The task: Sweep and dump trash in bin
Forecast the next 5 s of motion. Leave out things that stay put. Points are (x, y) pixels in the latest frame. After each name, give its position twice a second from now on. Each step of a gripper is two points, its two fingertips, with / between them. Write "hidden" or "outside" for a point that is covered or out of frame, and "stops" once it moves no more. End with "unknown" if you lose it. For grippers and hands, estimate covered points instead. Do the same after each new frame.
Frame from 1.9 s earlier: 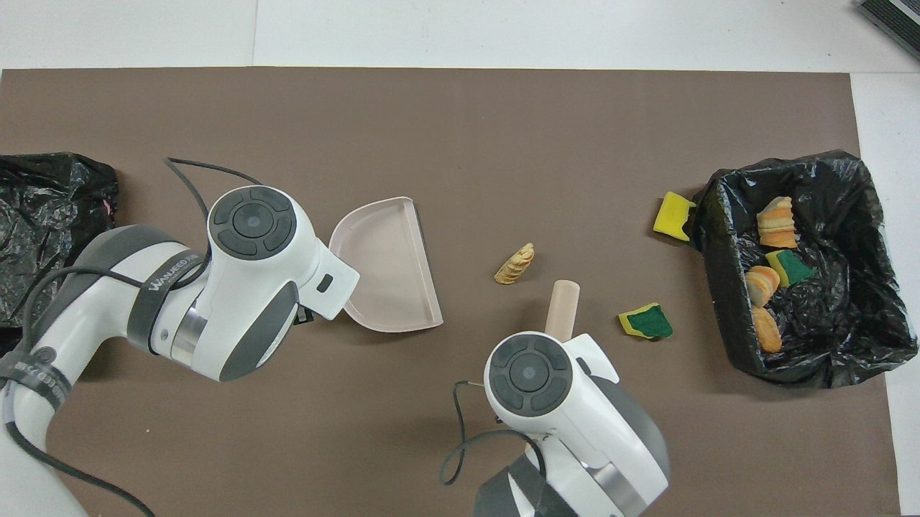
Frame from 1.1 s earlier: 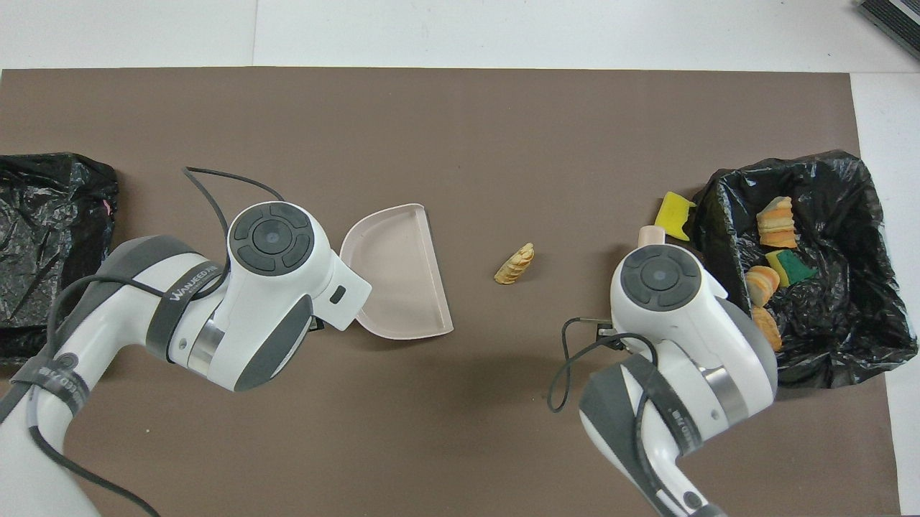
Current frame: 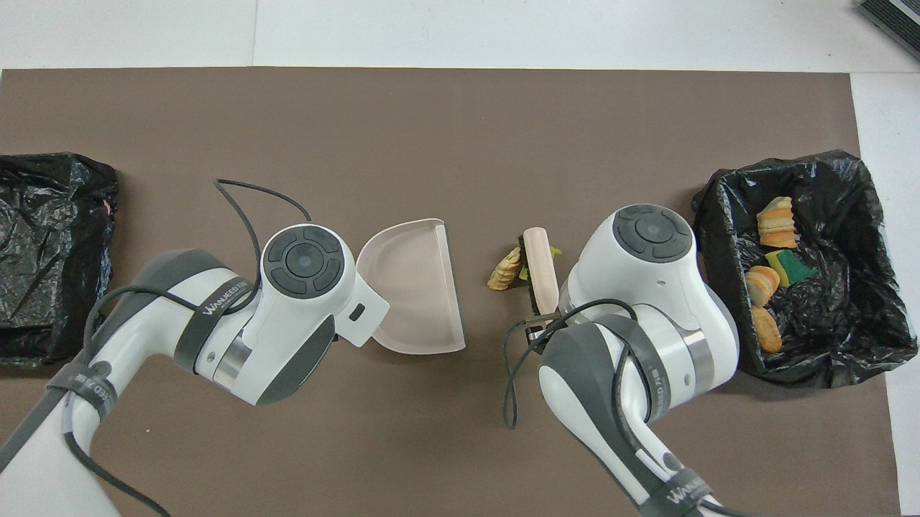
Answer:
beige dustpan: (395, 289) (395, 289) (395, 289) (395, 289) (394, 287) (393, 286) (392, 286) (392, 286) (391, 285) (382, 283) (353, 273)
beige hand brush: (549, 316) (622, 317) (659, 327) (705, 367) (650, 361) (615, 335) (566, 316) (553, 307) (515, 316) (503, 320) (539, 320)
small croissant: (505, 270) (505, 270) (505, 270) (505, 270) (505, 270) (505, 270) (475, 246) (469, 241) (447, 241) (420, 243) (388, 237)
yellow sponge piece: (538, 267) (536, 269) (536, 269) (536, 269) (536, 269) (536, 269) (494, 267) (483, 268) (442, 273) (400, 277) (368, 267)
green and yellow sponge piece: hidden hidden (645, 322) (645, 322) (612, 306) (576, 288) (522, 277) (511, 276) (470, 285) (428, 292) (395, 284)
robot's left gripper: (327, 308)/(324, 290) (327, 308)/(324, 290) (327, 308)/(324, 290) (326, 308)/(324, 290) (325, 307)/(323, 288) (325, 306)/(323, 288) (325, 306)/(323, 288) (325, 307)/(322, 288) (323, 306)/(320, 288) (314, 301)/(312, 283) (281, 286)/(280, 267)
robot's right gripper: (567, 348)/(552, 350) (633, 353)/(618, 354) (695, 381)/(679, 379) (692, 407)/(676, 404) (647, 384)/(632, 384) (586, 356)/(572, 357) (587, 339)/(572, 342) (580, 330)/(566, 334) (508, 351)/(495, 357) (523, 347)/(509, 352) (560, 362)/(544, 366)

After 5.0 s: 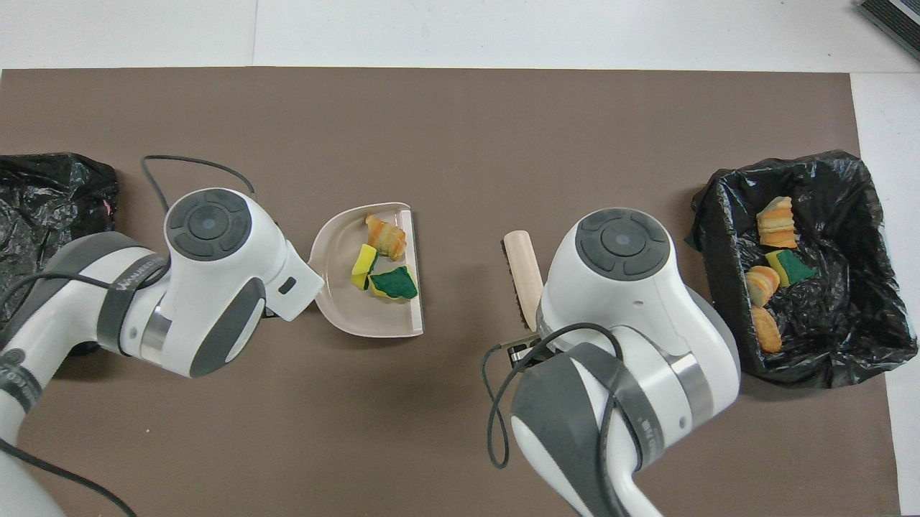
beige dustpan: (351, 271) (299, 257) (72, 233) (3, 230) hidden hidden hidden (83, 228) (214, 226) (329, 214) (394, 212)
beige hand brush: (540, 322) (509, 349) (434, 411) (413, 428) stops
small croissant: (385, 236) (337, 221) (108, 190) (24, 187) hidden (33, 210) (33, 210) hidden hidden (33, 210) (33, 210)
yellow sponge piece: (365, 266) (314, 251) (82, 226) (1, 223) hidden (4, 241) (4, 241) (4, 241) hidden (4, 241) (4, 241)
green and yellow sponge piece: (392, 283) (344, 270) (129, 242) (43, 241) hidden hidden (1, 281) (1, 281) hidden (1, 281) (1, 281)
robot's left gripper: (277, 284)/(276, 265) (139, 267)/(137, 246) outside outside outside outside outside (4, 271)/outside (222, 275)/(205, 262) (365, 262)/(345, 260) (404, 262)/(384, 262)
robot's right gripper: (558, 365)/(541, 369) (489, 428)/(472, 431) (435, 456)/(420, 458) (432, 466)/(400, 469) (487, 430)/(423, 439) (583, 349)/(514, 370) (725, 278)/(653, 302) (839, 244)/(764, 259) (890, 238)/(813, 244) (880, 237)/(803, 240) (879, 237)/(802, 240)

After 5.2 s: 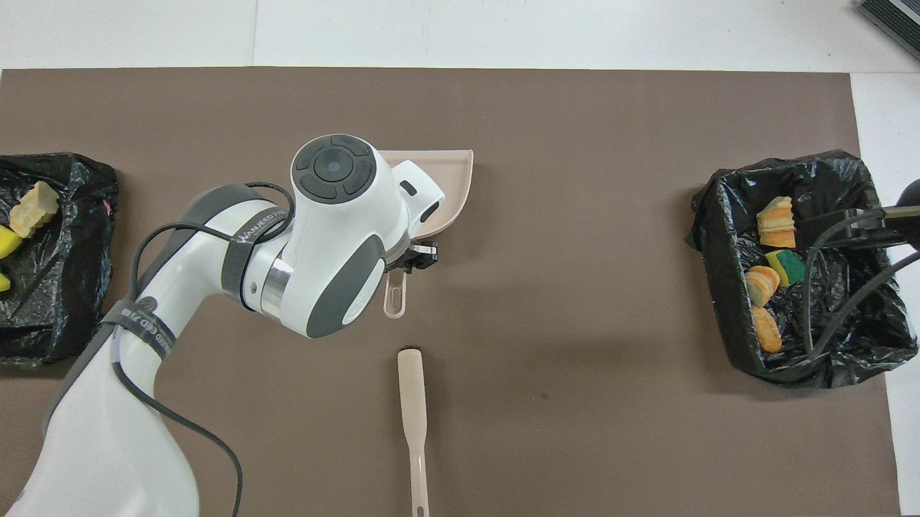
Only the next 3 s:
beige dustpan: (404, 215) (412, 225) (415, 237) stops
robot's left gripper: (414, 269)/(395, 268) (426, 282)/(404, 283) (426, 262)/(369, 267) (304, 265)/(240, 275) (182, 270)/(112, 270) (67, 272)/outside (58, 259)/outside

